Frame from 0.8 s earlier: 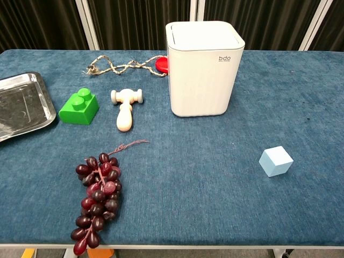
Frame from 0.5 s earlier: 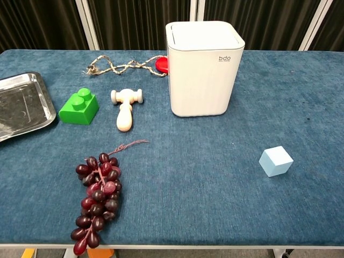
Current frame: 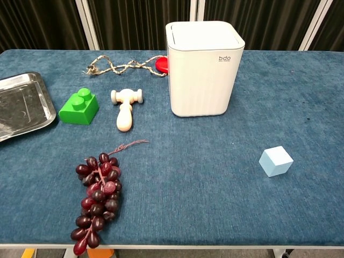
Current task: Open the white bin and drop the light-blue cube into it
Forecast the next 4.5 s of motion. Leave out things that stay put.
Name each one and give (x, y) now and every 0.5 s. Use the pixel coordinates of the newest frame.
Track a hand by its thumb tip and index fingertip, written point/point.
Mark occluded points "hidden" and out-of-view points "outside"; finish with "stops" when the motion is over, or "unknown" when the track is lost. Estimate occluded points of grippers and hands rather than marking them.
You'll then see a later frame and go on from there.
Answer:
white bin with hinged lid: (203, 68) (203, 68) (203, 64) (202, 61) stops
light-blue cube: (276, 161) (276, 161) (276, 161) (276, 161) (276, 161) (276, 161) (279, 150) (254, 58) hidden hidden
five-fingered robot hand: outside (250, 39)/(211, 9) (245, 30)/(212, 4) (258, 39)/(225, 6) (312, 139)/(264, 88) (304, 184)/(256, 136) (285, 167)/(257, 136) (250, 66)/(237, 54) (209, 27)/(198, 0) outside

